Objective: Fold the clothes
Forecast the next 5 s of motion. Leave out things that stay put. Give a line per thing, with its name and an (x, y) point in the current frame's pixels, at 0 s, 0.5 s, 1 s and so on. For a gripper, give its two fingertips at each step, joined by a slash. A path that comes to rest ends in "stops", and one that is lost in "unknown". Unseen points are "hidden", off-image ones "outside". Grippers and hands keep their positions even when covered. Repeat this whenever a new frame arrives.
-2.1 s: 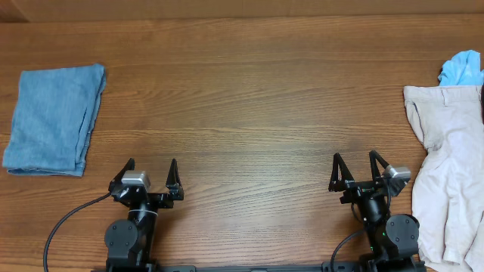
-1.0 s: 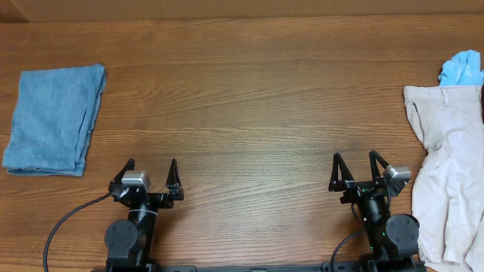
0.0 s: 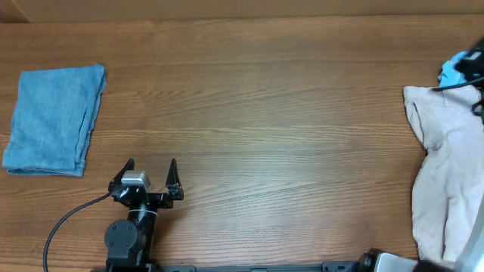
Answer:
black shorts: hidden hidden hidden hidden hidden (412, 109) (307, 108) (292, 118) (288, 120) stops
robot's right gripper: (480, 56)/outside outside outside outside outside (407, 24)/(407, 24) (228, 77)/(229, 77) (236, 116)/(249, 112) (350, 77)/(362, 79) (346, 127)/(346, 128) (379, 165)/(379, 165)

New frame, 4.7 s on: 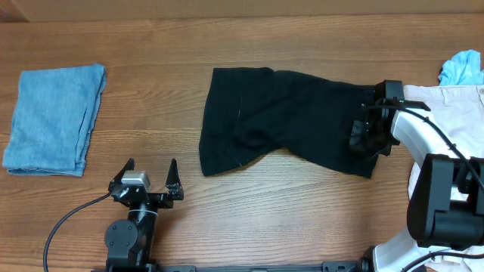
black shorts: (288, 120) (291, 123) (295, 127) stops
robot's right gripper: (357, 149)/(357, 149) (383, 131)/(383, 131) (307, 86)/(307, 86) (280, 149)/(281, 149) (303, 139)/(306, 138) (328, 126)/(335, 126) (326, 126)/(337, 126) (325, 125)/(338, 125) (325, 125)/(338, 125) (324, 124)/(339, 124) (324, 121)/(344, 121)

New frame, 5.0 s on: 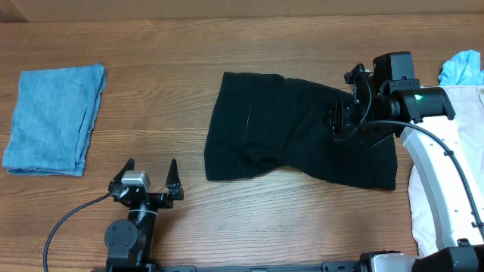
black shorts: (297, 129) (297, 129) (297, 129) (297, 129) (297, 129) (297, 129) (297, 129) (297, 122) (289, 89) (274, 83) (265, 119)
robot's left gripper: (132, 160)/(171, 159) (132, 160)/(171, 159) (121, 114)/(169, 120) (207, 75)/(227, 73) (211, 86)/(234, 86) (213, 85)/(234, 84) (217, 84)/(240, 84) (233, 91)/(234, 91) (222, 31)/(222, 31) (184, 60)/(184, 60) (182, 84)/(182, 84)
robot's right gripper: (324, 121)/(344, 121) (341, 100)/(364, 103) (356, 79)/(380, 84) (381, 80)/(404, 87) (375, 82)/(399, 88) (379, 84)/(404, 91) (377, 98)/(396, 104) (381, 97)/(381, 97) (420, 56)/(420, 56) (448, 54)/(448, 54) (464, 91)/(464, 91)

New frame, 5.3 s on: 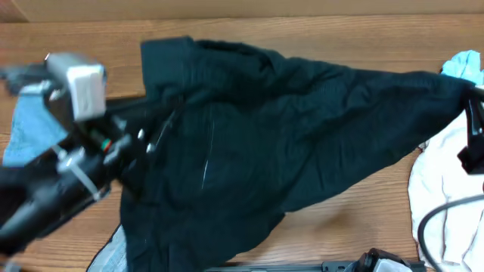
black shorts: (261, 144) (263, 76) (250, 91) (250, 91) (258, 90) (295, 87) (301, 86) (292, 83) (303, 114) (300, 120) (299, 123)
robot's left gripper: (175, 87)/(175, 87) (195, 8)/(195, 8) (147, 33)/(188, 28) (119, 60)/(159, 48) (120, 60)/(158, 49) (128, 60)/(167, 47) (186, 74)/(206, 52) (211, 38)/(211, 38) (301, 72)/(301, 72) (333, 150)/(347, 164) (247, 58)/(287, 69)
robot's right gripper: (466, 89)/(466, 89) (367, 23)/(368, 23) (350, 71)/(371, 80) (298, 140)/(316, 144) (300, 154)/(300, 154) (393, 77)/(394, 78) (382, 75)/(404, 84) (382, 70)/(400, 76) (386, 52)/(404, 57) (404, 56)/(423, 63) (377, 104)/(397, 116)

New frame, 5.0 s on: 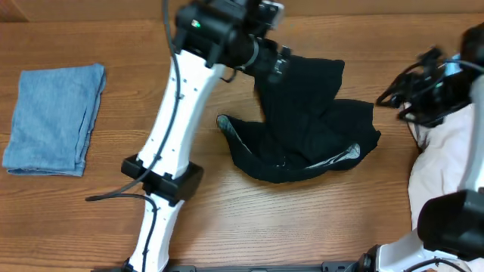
black shorts: (299, 123) (299, 123) (299, 123) (299, 123) (299, 123) (299, 117) (294, 92) (268, 98) (277, 54) (286, 10) (281, 62)
robot's left gripper: (247, 58)/(287, 69) (229, 91)/(263, 97) (215, 116)/(245, 118) (215, 120)/(242, 122) (225, 121)/(231, 121) (228, 119)/(229, 119) (193, 11)/(193, 11) outside (68, 60)/(68, 60) outside (196, 77)/(196, 77)
robot's right gripper: (377, 104)/(397, 116) (349, 145)/(367, 154) (347, 143)/(364, 151) (347, 142)/(363, 149) (345, 148)/(353, 152) (348, 150)/(350, 150) (396, 57)/(396, 57) (458, 29)/(458, 29) outside outside (357, 83)/(357, 83)

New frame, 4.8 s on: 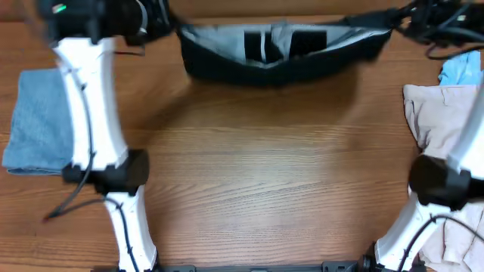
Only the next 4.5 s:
black shorts: (281, 49) (280, 82) (281, 94) (275, 113) (275, 113) (275, 113) (275, 113) (275, 113) (273, 113) (246, 120)
robot's left gripper: (173, 20)/(173, 20) (207, 87)/(207, 87) (199, 133)/(200, 133) (167, 153)/(203, 147) (213, 79)/(213, 79) (222, 80)/(222, 80) (220, 47)/(220, 47) (242, 92)/(242, 92) (232, 174)/(232, 174) (181, 175)/(181, 175)
robot's right gripper: (387, 25)/(387, 25) (363, 107)/(363, 107) (364, 145)/(364, 145) (360, 130)/(393, 149) (357, 70)/(361, 70) (344, 78)/(344, 78) (351, 59)/(356, 59) (445, 55)/(481, 77) stops

